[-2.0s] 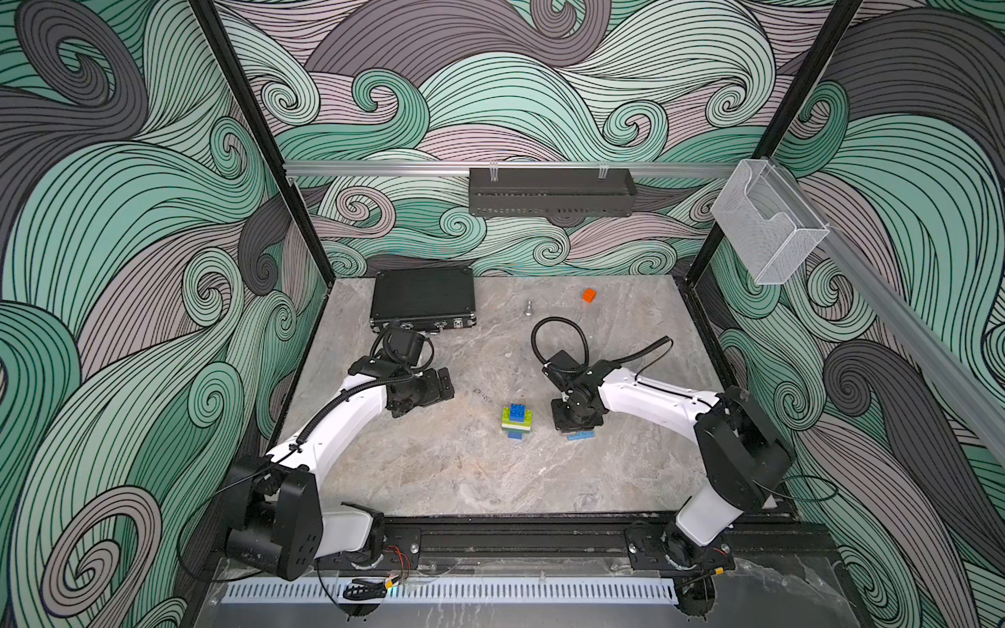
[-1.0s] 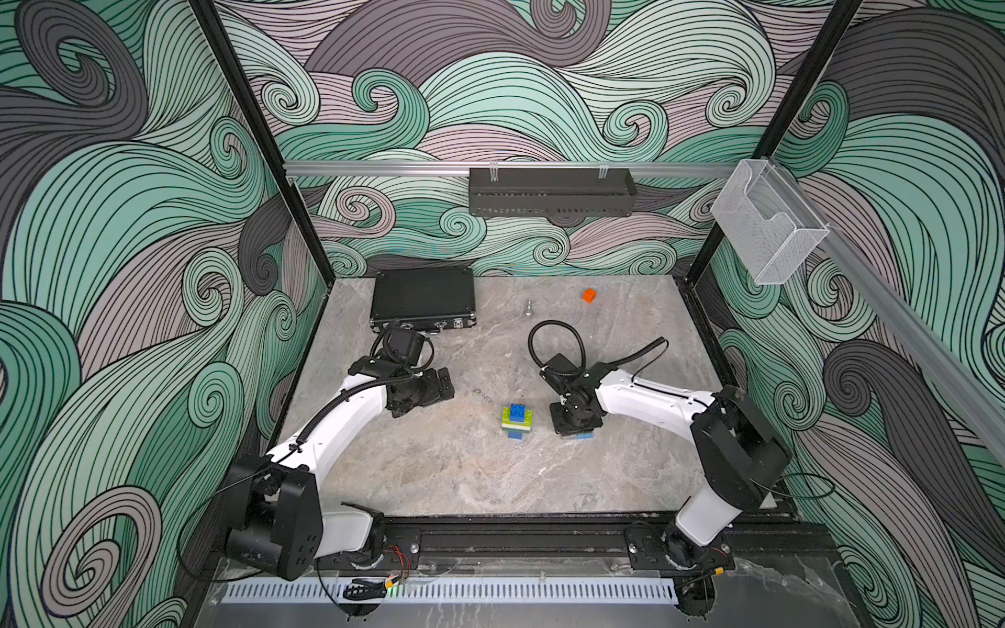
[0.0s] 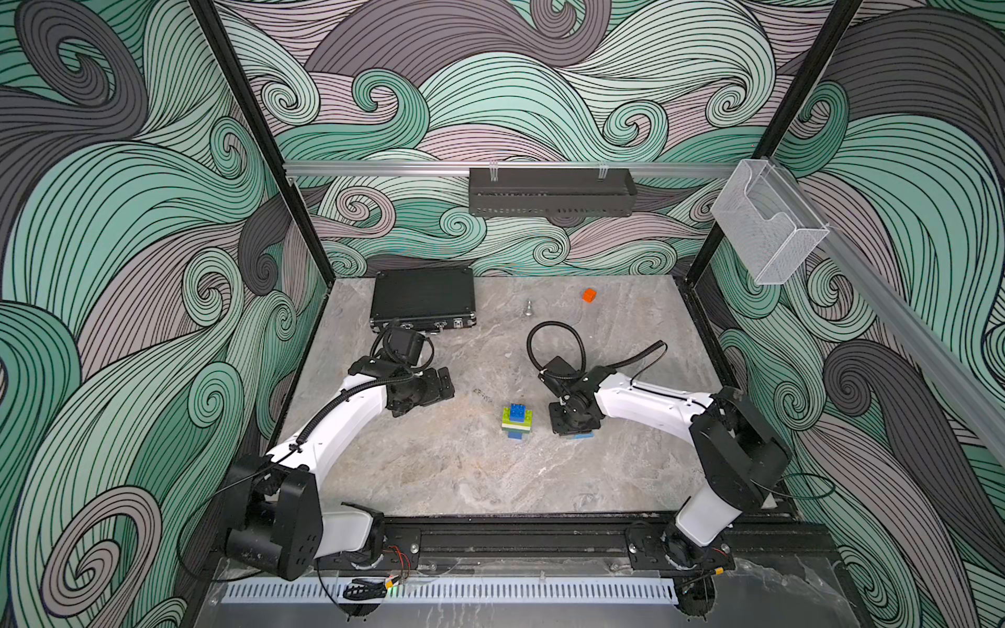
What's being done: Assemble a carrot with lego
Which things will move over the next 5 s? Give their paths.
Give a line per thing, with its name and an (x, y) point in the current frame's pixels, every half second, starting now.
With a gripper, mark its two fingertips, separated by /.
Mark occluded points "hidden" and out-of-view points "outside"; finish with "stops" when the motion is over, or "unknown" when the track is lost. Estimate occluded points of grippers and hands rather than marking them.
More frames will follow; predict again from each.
lime green lego brick: hidden hidden hidden (594, 382) (593, 381) (595, 387) (599, 407) (597, 426) stops
robot's right gripper: (561, 428)/(572, 427) (559, 431)/(581, 429) (566, 395)/(594, 397) (573, 377)/(600, 380) (585, 377)/(603, 379) (589, 377)/(597, 378) (597, 406)/(606, 407) (592, 424)/(601, 424) stops

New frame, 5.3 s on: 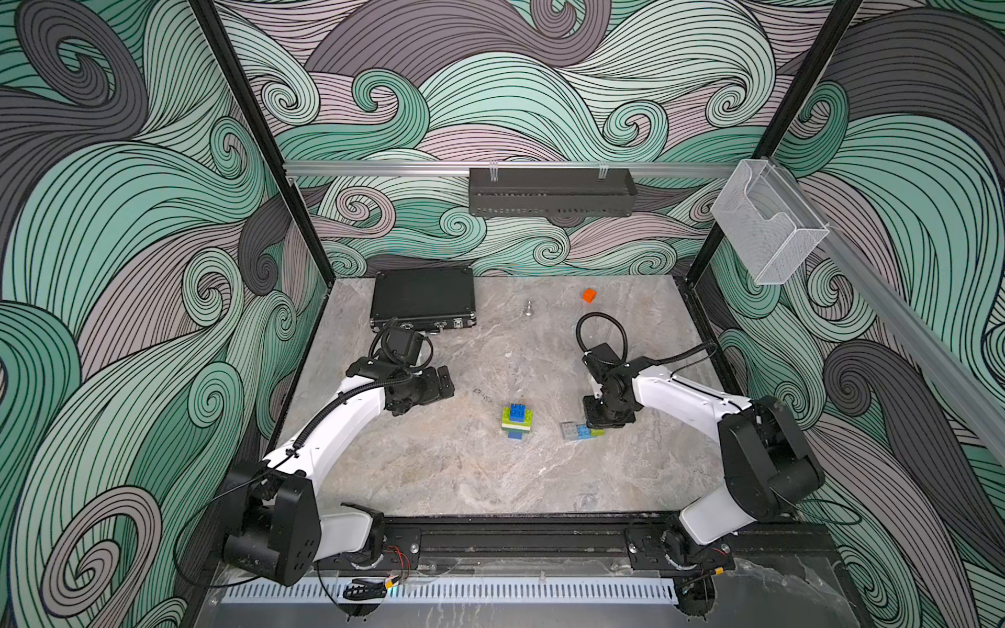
lime green lego brick: (597, 429) (597, 429) (600, 432) hidden hidden (598, 433) (596, 436) (593, 440) (584, 446) stops
robot's right gripper: (593, 425)/(602, 425) (593, 426)/(602, 425) (590, 434)/(609, 433) (592, 425)/(614, 427) (578, 455)/(600, 457) (567, 431)/(588, 435) (562, 413)/(596, 417) (557, 427)/(591, 429) (561, 437)/(588, 435) (571, 438)/(587, 436) (570, 434)/(581, 431)

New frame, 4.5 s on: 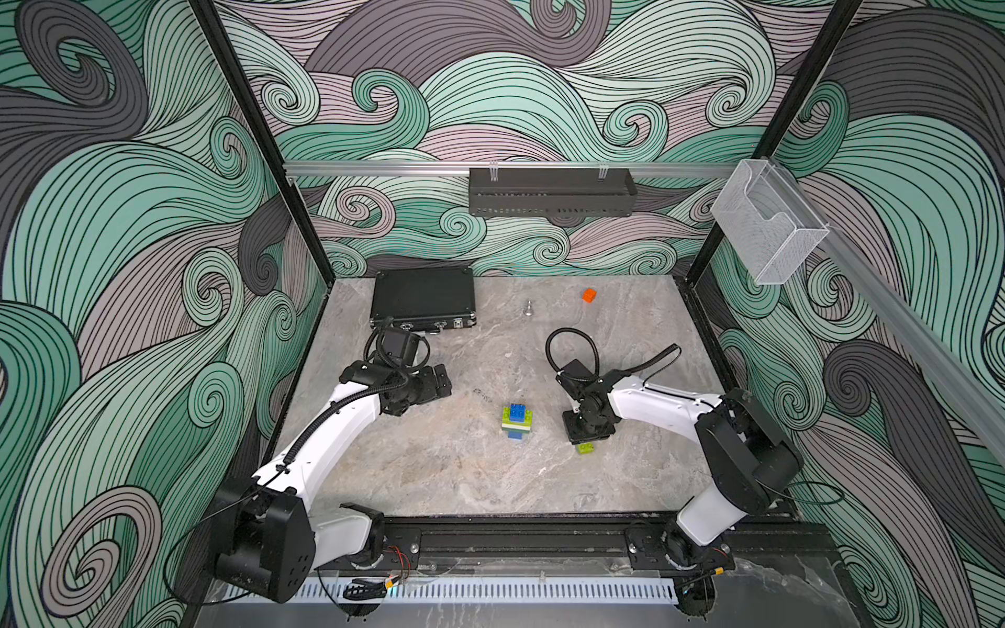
light blue lego brick: (583, 435) (579, 432) (575, 396) (550, 391) (520, 394) (517, 400) stops
lime green lego brick: (584, 447) (581, 444) (581, 405) (559, 397) (534, 394) hidden hidden hidden hidden hidden hidden
robot's right gripper: (571, 438)/(587, 436) (570, 434)/(581, 431) (565, 395)/(575, 391) (540, 394)/(547, 384) (516, 400)/(518, 388) (515, 406)/(516, 394) (517, 412)/(518, 400) stops

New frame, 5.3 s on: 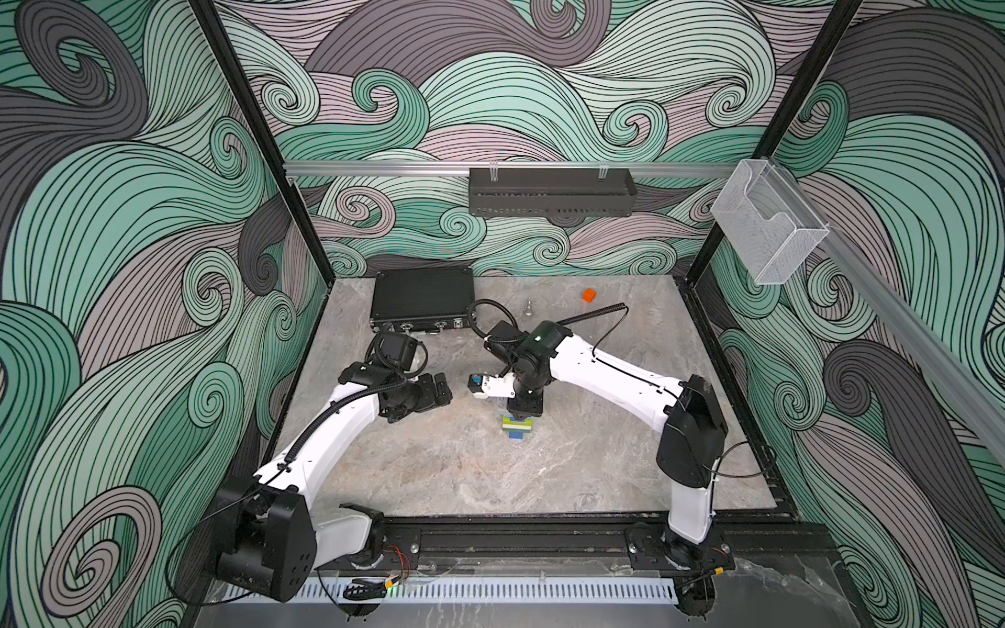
robot's right gripper: (519, 416)/(519, 404) (518, 416)/(519, 404) (520, 424)/(521, 406) (518, 422)/(522, 391) (546, 417)/(566, 382) (543, 436)/(567, 408) (519, 430)/(538, 402) (513, 433)/(526, 406) (511, 429)/(518, 411) (509, 422)/(513, 413) (514, 420)/(517, 415)

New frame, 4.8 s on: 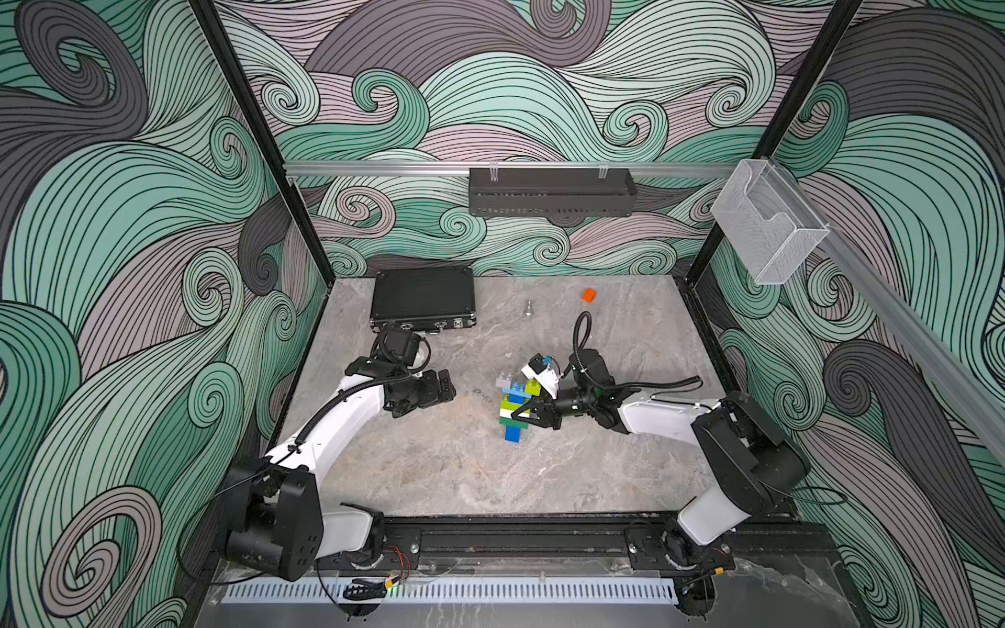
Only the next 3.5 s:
striped blue, green and white lego stack: (513, 418) (517, 432) (520, 441) (520, 440) (522, 439) (533, 435) stops
light blue lego brick: (517, 391) (514, 401) (515, 411) (517, 410) (518, 411) (533, 408) stops
grey lego brick: (502, 382) (500, 395) (501, 406) (502, 406) (504, 408) (519, 403) stops
lime green lego brick: (532, 388) (529, 395) (529, 403) (529, 402) (529, 403) hidden (550, 403) (550, 403)
robot's left gripper: (418, 405)/(454, 393) (418, 405)/(454, 392) (418, 405)/(454, 393) (418, 405)/(454, 393) (417, 404)/(453, 392) (416, 404)/(452, 392) (405, 401)/(444, 391) (371, 385)/(413, 382)
robot's right gripper: (513, 415)/(515, 408) (515, 430)/(518, 428) (518, 434)/(521, 435) (517, 433)/(522, 436) (515, 426)/(525, 435) (525, 423)/(544, 433) (544, 428)/(572, 429) (601, 377)/(638, 375)

